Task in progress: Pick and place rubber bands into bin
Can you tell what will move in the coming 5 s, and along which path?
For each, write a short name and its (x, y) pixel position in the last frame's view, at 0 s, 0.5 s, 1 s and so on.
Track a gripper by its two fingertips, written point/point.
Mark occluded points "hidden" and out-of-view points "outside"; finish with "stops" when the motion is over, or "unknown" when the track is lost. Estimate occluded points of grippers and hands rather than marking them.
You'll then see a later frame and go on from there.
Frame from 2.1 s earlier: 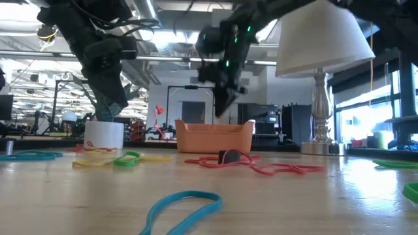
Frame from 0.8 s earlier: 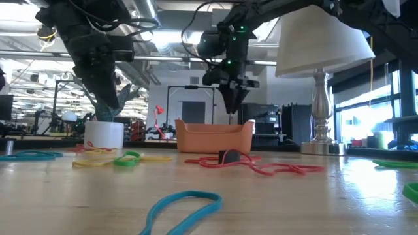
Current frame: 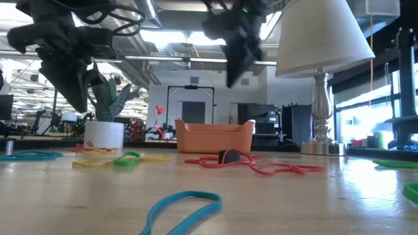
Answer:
green rubber band: hidden hidden hidden hidden hidden hidden hidden (107, 85) (172, 108) (212, 122) hidden
robot's left gripper: (82, 112)/(82, 112) (107, 84)/(107, 84) (114, 81)/(114, 81) (9, 102)/(9, 102) outside outside outside (158, 73)/(158, 73) (213, 92)/(213, 92) (216, 133)/(216, 133) (209, 132)/(211, 132)
robot's right gripper: (230, 88)/(230, 88) (297, 90)/(297, 90) (336, 108)/(335, 109) (351, 127)/(351, 127) (356, 130)/(356, 130) (354, 128)/(354, 128) (354, 128)/(353, 128) (345, 122)/(345, 122) (334, 122)/(334, 122) (323, 122)/(323, 123) (321, 123)/(321, 123)

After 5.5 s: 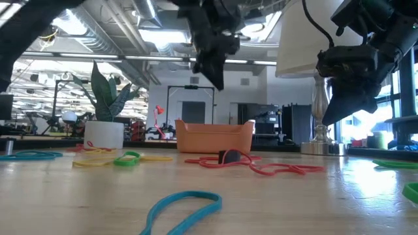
robot's left gripper: (222, 90)/(222, 90) (197, 94)/(197, 94) (124, 86)/(124, 86) (74, 87)/(73, 86) (49, 81)/(49, 81) (44, 80)/(44, 80) (58, 87)/(57, 87) (85, 79)/(85, 79) (92, 68)/(92, 68) stops
robot's right gripper: (324, 124)/(324, 124) (328, 123)/(328, 124) (330, 87)/(330, 87) outside outside outside (327, 66)/(327, 66) (213, 52)/(213, 52) (217, 131)/(217, 131) (216, 138)/(222, 139) (211, 115)/(219, 117)

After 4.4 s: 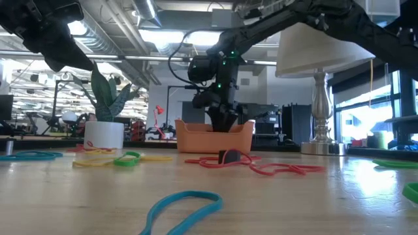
red rubber band: (89, 148) (89, 148) (89, 148) (89, 148) (89, 148) (89, 148) (89, 147) (91, 142) (92, 137) (95, 134) (100, 132)
robot's left gripper: (93, 68)/(93, 68) (92, 70)/(92, 70) (88, 70)/(88, 70) (82, 70)/(82, 70) (102, 84)/(102, 84) (92, 111)/(98, 110) (81, 130)/(93, 132) (76, 152)/(87, 155) (85, 143)/(85, 143) (104, 107)/(104, 107) (130, 84)/(130, 84)
robot's right gripper: (216, 138)/(221, 139) (212, 123)/(221, 124) (208, 95)/(210, 96) (244, 78)/(244, 79) (322, 96)/(322, 96) (340, 102)/(340, 102) (349, 100)/(349, 100) stops

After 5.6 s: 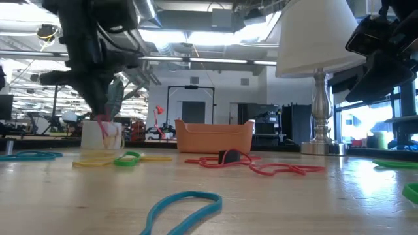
red rubber band: (106, 129) (91, 132) (85, 153) (85, 153) (87, 148) (98, 117) (124, 69) (96, 95) (62, 125) (78, 131) (93, 137)
yellow rubber band: (104, 145) (95, 151) (100, 153) (100, 153) (100, 153) (95, 153) (127, 130) (103, 140) (78, 153) stops
robot's left gripper: (100, 116)/(100, 116) (85, 119)/(91, 118) (87, 118)/(100, 117) (70, 141)/(81, 143) (68, 156)/(68, 157) (96, 88)/(96, 88) (130, 37)/(130, 37) (122, 43)/(122, 43) (52, 104)/(53, 104) (101, 113)/(101, 113) (115, 116)/(120, 116)

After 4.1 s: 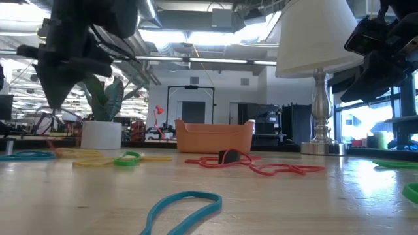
red rubber band: (59, 127) (83, 132) (93, 139) (93, 148) (93, 153) stops
teal rubber band: (28, 156) (28, 156) (28, 156) (28, 156) (28, 156) (27, 156) (41, 122) (63, 70) hidden hidden hidden
robot's left gripper: (53, 109)/(53, 109) (109, 113)/(109, 113) (114, 116)/(121, 116) (108, 117)/(121, 115) (65, 115)/(74, 115) (29, 155)/(39, 155) (22, 124)/(22, 124) (92, 42)/(92, 42) (177, 46)/(177, 46) (213, 114)/(213, 114) (220, 131)/(225, 129)

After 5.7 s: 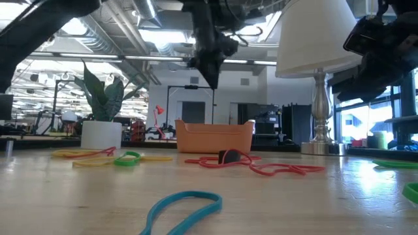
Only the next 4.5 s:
red rubber band: (287, 169) (287, 169) (287, 169) (287, 169) (287, 168) (263, 121) (229, 74) (216, 92) (216, 126) hidden
robot's left gripper: (214, 89)/(215, 89) (189, 66)/(189, 66) (110, 49)/(110, 49) (85, 49)/(85, 48) (83, 48)/(83, 48) (86, 50)/(86, 50) (97, 55)/(97, 55) (103, 59)/(103, 59) stops
robot's right gripper: (340, 98)/(339, 98) (305, 70)/(305, 71) (271, 83)/(272, 84) (288, 159)/(285, 156) (297, 186)/(294, 182) (270, 108)/(270, 108) (226, 41)/(226, 41) (215, 87)/(215, 87) (205, 127)/(205, 127) (207, 141)/(208, 141)

